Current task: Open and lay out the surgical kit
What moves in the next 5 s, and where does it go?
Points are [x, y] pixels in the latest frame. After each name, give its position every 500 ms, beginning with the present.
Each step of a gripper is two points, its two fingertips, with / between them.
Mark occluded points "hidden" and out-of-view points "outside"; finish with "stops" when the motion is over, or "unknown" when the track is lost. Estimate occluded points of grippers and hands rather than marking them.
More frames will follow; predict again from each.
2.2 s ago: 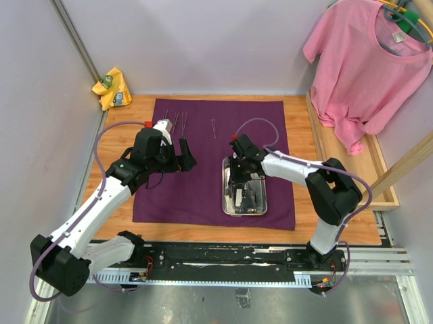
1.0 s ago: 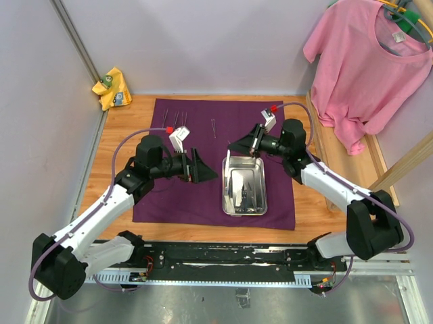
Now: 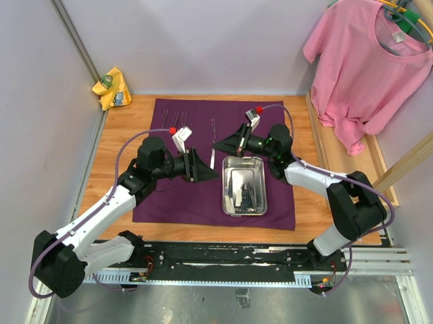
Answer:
steel tweezers: [213, 156] [212, 155] [211, 149] [206, 147] [204, 141] hidden hidden hidden hidden hidden [195, 125]
robot's left gripper: [214, 174]/[219, 175] [215, 176]/[215, 176] [211, 167]/[211, 167] [205, 164]/[205, 164] [203, 157]/[203, 157] [201, 147]/[201, 147] [193, 134]/[193, 134] [192, 136]/[192, 136] [192, 135]/[193, 135] [190, 135]/[194, 135] [190, 122]/[197, 122]
robot's right gripper: [213, 145]/[213, 145] [212, 145]/[212, 145] [217, 145]/[228, 151] [254, 162]/[274, 163] [261, 172]/[283, 172] [261, 175]/[283, 174] [261, 176]/[283, 175] [259, 176]/[281, 175] stops

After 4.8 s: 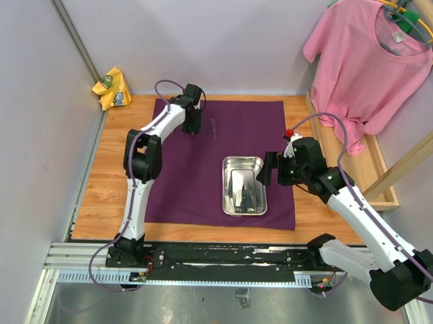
steel tweezers: [230, 186] [230, 186] [230, 186] [230, 186] [230, 186] [230, 186] [230, 186] [230, 186] [231, 184] [237, 170] [244, 157]
robot's left gripper: [189, 132]/[196, 133] [189, 111]/[197, 110] [186, 141]/[194, 141] [186, 142]/[194, 142] [186, 143]/[194, 143] [186, 144]/[194, 144] [186, 144]/[194, 144] [187, 144]/[195, 144] [187, 144]/[194, 144] [190, 144]/[197, 144] [218, 160]/[229, 163]
robot's right gripper: [258, 177]/[279, 176] [250, 175]/[265, 175] [232, 175]/[240, 175] [227, 178]/[232, 178] [229, 179]/[234, 179] [229, 180]/[234, 180] [226, 178]/[231, 178] [228, 179]/[230, 179] [229, 177]/[229, 177] [239, 157]/[240, 157] [247, 142]/[247, 142]

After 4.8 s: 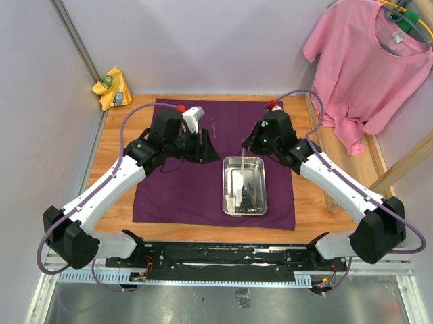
steel tweezers: [243, 157] [241, 155] [239, 155] [238, 156] [237, 152] [236, 138] hidden hidden hidden hidden [203, 126]
robot's left gripper: [210, 156]/[220, 157] [229, 167]/[240, 170] [231, 164]/[238, 166] [234, 166]/[236, 167] [235, 166]/[235, 166] [227, 145]/[227, 145] [209, 133]/[209, 133] [201, 133]/[201, 133] stops
robot's right gripper: [244, 144]/[244, 144] [243, 145]/[243, 145] [240, 144]/[240, 144] [240, 144]/[240, 144] [237, 142]/[244, 148] [263, 140]/[278, 149] [263, 153]/[282, 159] [261, 156]/[280, 161] [261, 156]/[279, 162] stops

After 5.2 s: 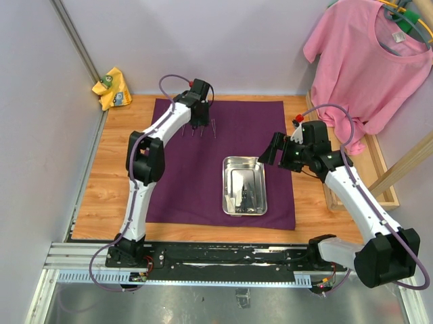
robot's left gripper: [200, 125]/[205, 125] [199, 126]/[211, 125] [189, 155]/[202, 155] [189, 160]/[202, 160] [189, 161]/[202, 161] [188, 163]/[201, 163] stops
robot's right gripper: [259, 160]/[277, 165] [254, 177]/[268, 179] [244, 196]/[254, 196] [240, 198]/[247, 199] [246, 192]/[259, 192] [247, 195]/[260, 193] [245, 196]/[258, 194] [243, 199]/[256, 197] [240, 196]/[250, 194] [242, 195]/[249, 194] [243, 194]/[244, 194]

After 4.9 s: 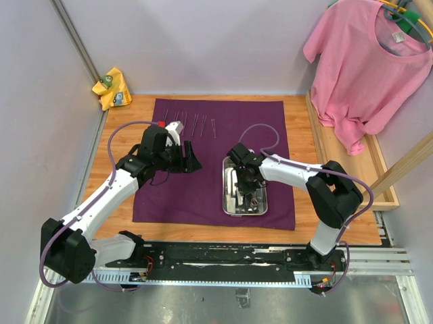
steel scissors: [248, 196] [249, 193] [246, 186] [260, 151] [273, 138] [274, 134] stops
robot's left gripper: [189, 166]/[201, 166] [189, 166]/[202, 166] [189, 166]/[201, 166] [189, 166]/[201, 166] [189, 167]/[202, 167] [189, 168]/[202, 168] [190, 168]/[202, 168] [190, 167]/[203, 167] [189, 157]/[203, 157] [182, 156]/[200, 157] [182, 159]/[200, 160]
robot's right gripper: [243, 194]/[244, 194] [245, 190]/[246, 190] [243, 179]/[244, 179] [260, 137]/[262, 137] [272, 130]/[273, 130] [273, 125]/[275, 125] [273, 124]/[274, 124] [273, 124]/[278, 124] [270, 105]/[284, 105] [237, 172]/[248, 168] [236, 193]/[251, 189]

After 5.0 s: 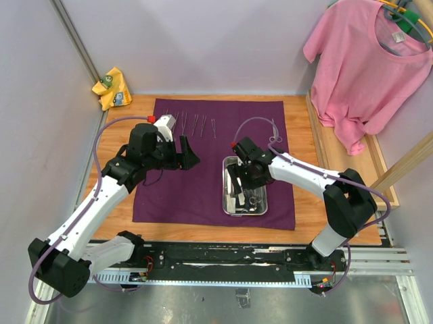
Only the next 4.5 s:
steel scissors: [250, 191] [250, 192] [251, 194] [251, 194] [252, 177] [253, 159] [260, 153] [266, 151] stops
robot's right gripper: [236, 193]/[251, 189] [240, 199]/[255, 195] [247, 197]/[251, 196] [247, 197]/[251, 196] [246, 190]/[251, 189] [254, 153]/[258, 153] [253, 140]/[253, 140] [256, 142]/[262, 142] [263, 149]/[269, 149] [265, 154]/[270, 153]

